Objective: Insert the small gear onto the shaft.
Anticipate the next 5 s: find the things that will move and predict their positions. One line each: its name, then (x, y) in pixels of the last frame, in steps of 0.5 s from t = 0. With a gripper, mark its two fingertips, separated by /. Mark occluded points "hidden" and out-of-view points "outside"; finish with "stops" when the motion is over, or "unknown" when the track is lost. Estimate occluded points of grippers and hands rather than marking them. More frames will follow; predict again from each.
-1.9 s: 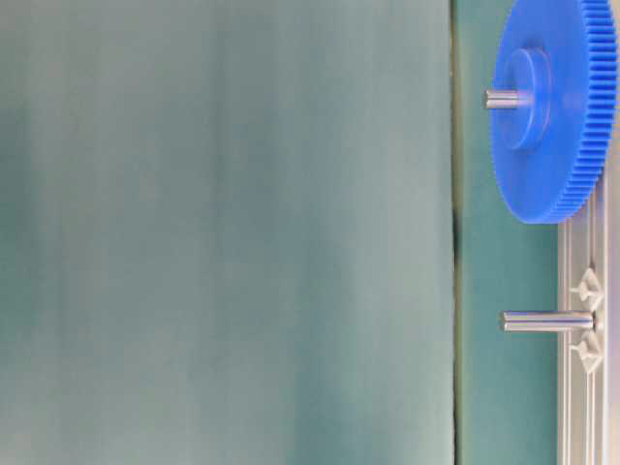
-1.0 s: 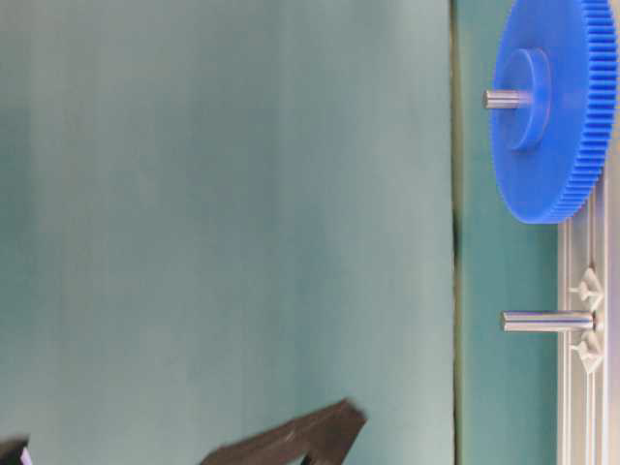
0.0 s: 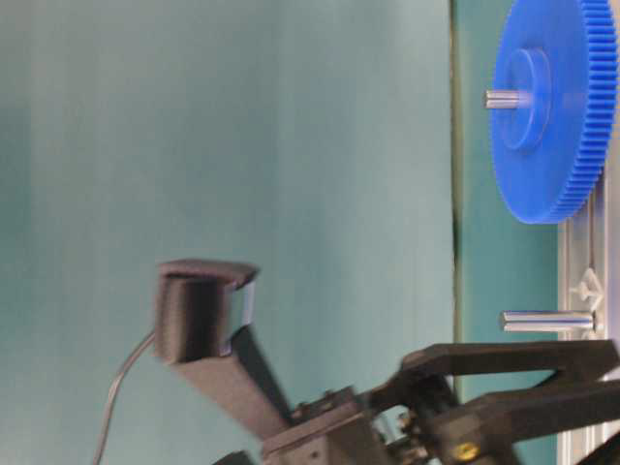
small blue gear: hidden hidden hidden hidden hidden hidden hidden (474, 354) (493, 332) (507, 315) (504, 319)
black robot gripper: (618, 392)/(617, 355) outside outside outside outside outside outside (461, 359)/(427, 331) (486, 331)/(450, 309) (506, 310)/(468, 292) (503, 314)/(466, 296)

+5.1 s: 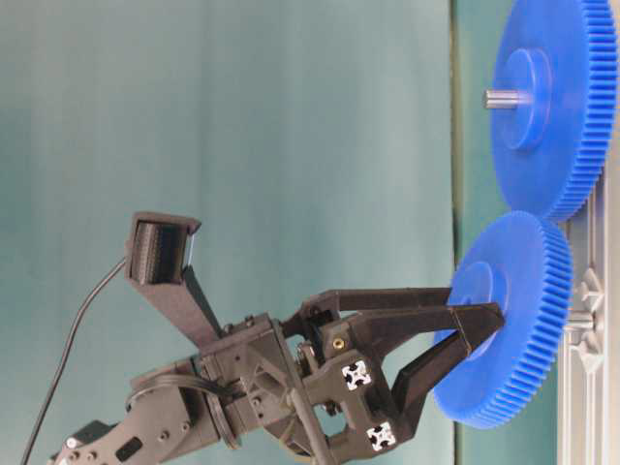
small blue gear: (504, 320) (504, 322) (503, 323) (502, 325) (520, 325) (551, 324) stops
black robot gripper: (502, 315)/(466, 297) (500, 323)/(463, 305) (500, 324)/(463, 306) (501, 343)/(463, 324) (485, 333)/(449, 317) (429, 317)/(399, 304) (366, 348)/(345, 332) (345, 399)/(327, 373) (324, 436)/(309, 404) (303, 463)/(291, 427) (329, 445)/(316, 414)

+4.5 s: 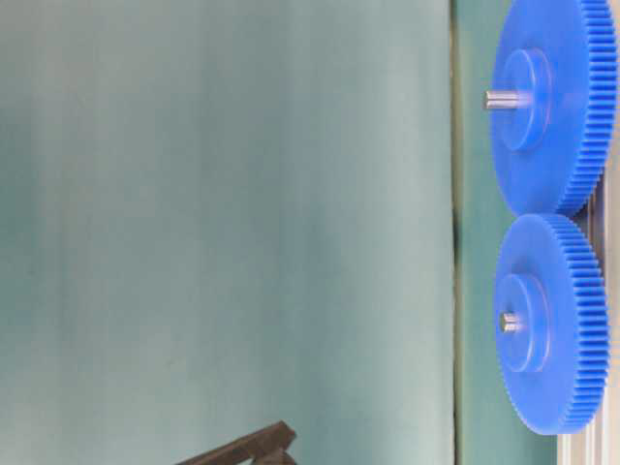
black robot gripper: (302, 463)/(290, 428) (331, 444)/(318, 413) (359, 425)/(345, 398) (371, 421)/(355, 395) (359, 426)/(347, 399) (351, 429)/(341, 402) stops

